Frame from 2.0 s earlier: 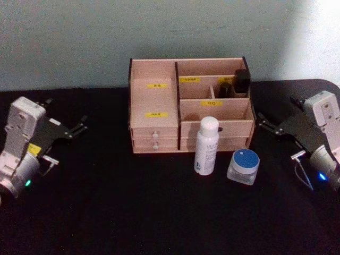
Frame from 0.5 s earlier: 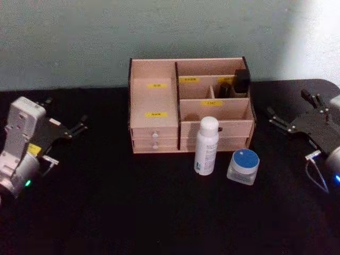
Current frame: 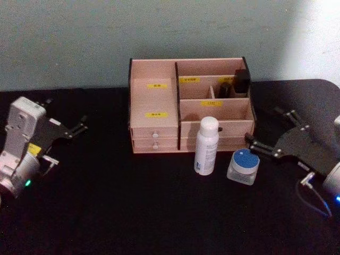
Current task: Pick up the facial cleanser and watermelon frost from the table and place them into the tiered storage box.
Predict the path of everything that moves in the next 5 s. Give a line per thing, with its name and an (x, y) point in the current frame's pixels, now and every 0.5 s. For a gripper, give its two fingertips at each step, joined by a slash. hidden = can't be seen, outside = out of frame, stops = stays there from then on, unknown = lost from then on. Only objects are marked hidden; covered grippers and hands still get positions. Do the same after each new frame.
white bottle: (207, 146) (207, 146) (207, 146) (207, 146) (207, 146) (207, 146) (207, 146) (207, 146) (207, 146) (207, 139) (208, 101)
robot's right gripper: (247, 135)/(274, 111) (219, 160)/(241, 133) (208, 158)/(229, 134) (202, 151)/(223, 129) (199, 147)/(220, 125) (196, 149)/(217, 128) (196, 149)/(217, 127) (199, 145)/(213, 130) (200, 144)/(212, 131) (199, 141)/(210, 127) (202, 96)/(216, 83)

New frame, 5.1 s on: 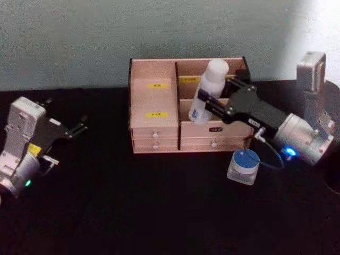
white bottle: (209, 92) (208, 79) (207, 65) (205, 72) (203, 79) (202, 81) (202, 81) stops
robot's right gripper: (202, 88)/(216, 76) (199, 67)/(214, 56) (200, 62)/(215, 53) (197, 68)/(212, 59) (194, 79)/(209, 70) (194, 80)/(208, 71) (192, 81)/(211, 70) (190, 83)/(214, 68) (199, 77)/(224, 59) (232, 103)/(256, 83) (248, 146)/(269, 126)

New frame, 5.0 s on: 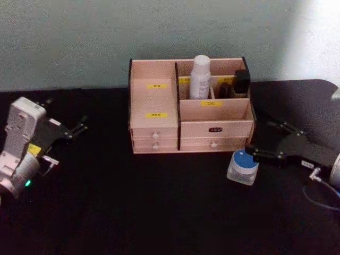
clear jar with blue lid: (243, 167) (243, 167) (243, 167) (243, 167) (243, 167) (243, 167) (243, 167) (240, 166) (236, 163) (232, 160) (214, 148)
robot's right gripper: (248, 146)/(269, 126) (244, 164)/(264, 145) (240, 167)/(260, 148) (239, 171)/(258, 151) (238, 171)/(257, 152) (238, 171)/(258, 151) (239, 170)/(257, 152) (241, 168)/(254, 154) (241, 168)/(254, 154) (237, 164)/(250, 149) (213, 150)/(224, 133)

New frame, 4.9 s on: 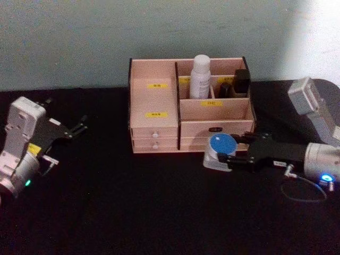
clear jar with blue lid: (220, 152) (191, 131) (176, 117) (165, 108) (158, 102) (156, 98) (154, 97) stops
robot's right gripper: (219, 154)/(230, 137) (190, 132)/(201, 115) (174, 118)/(185, 101) (162, 109)/(174, 93) (155, 103)/(167, 89) (153, 97)/(166, 85) (151, 96)/(164, 84) (150, 97)/(164, 85) (150, 96)/(164, 85) (150, 97)/(165, 85) (148, 99)/(167, 83)

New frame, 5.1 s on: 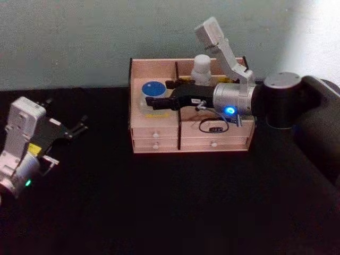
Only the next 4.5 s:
robot's right gripper: (148, 99)/(167, 83) (159, 92)/(178, 74) (212, 112)/(232, 94) (279, 96)/(312, 83) (283, 117)/(316, 106) stops

